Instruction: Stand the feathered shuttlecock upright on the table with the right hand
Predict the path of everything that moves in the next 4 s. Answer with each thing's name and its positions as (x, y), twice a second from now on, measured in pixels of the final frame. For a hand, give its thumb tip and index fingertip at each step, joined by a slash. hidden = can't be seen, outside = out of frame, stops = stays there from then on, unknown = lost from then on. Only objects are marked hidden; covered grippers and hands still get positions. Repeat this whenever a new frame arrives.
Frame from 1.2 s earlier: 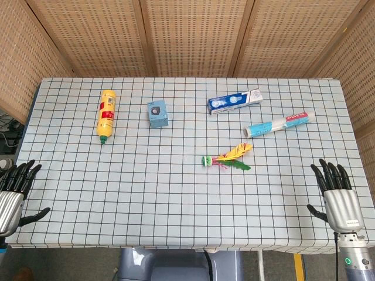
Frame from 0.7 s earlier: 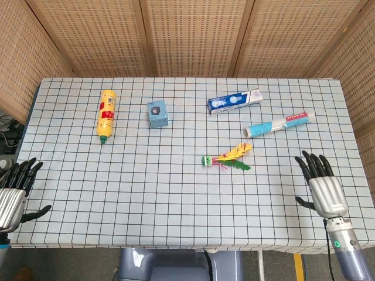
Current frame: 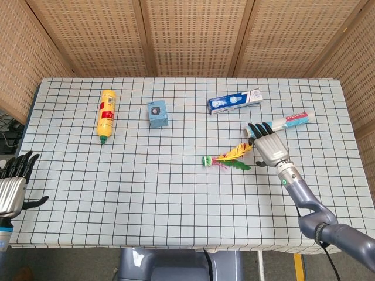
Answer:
feathered shuttlecock: (227, 158) (227, 159) (227, 159) (225, 157) (222, 153) (217, 159) (198, 161) (194, 162) (193, 162)
right robot hand: (256, 163)/(250, 145) (247, 159)/(243, 147) (245, 155)/(243, 146) (243, 151)/(241, 147) (236, 143)/(234, 139) (211, 153)/(207, 149) (196, 149)/(192, 146) (188, 155)/(164, 136) (248, 145)/(229, 109)

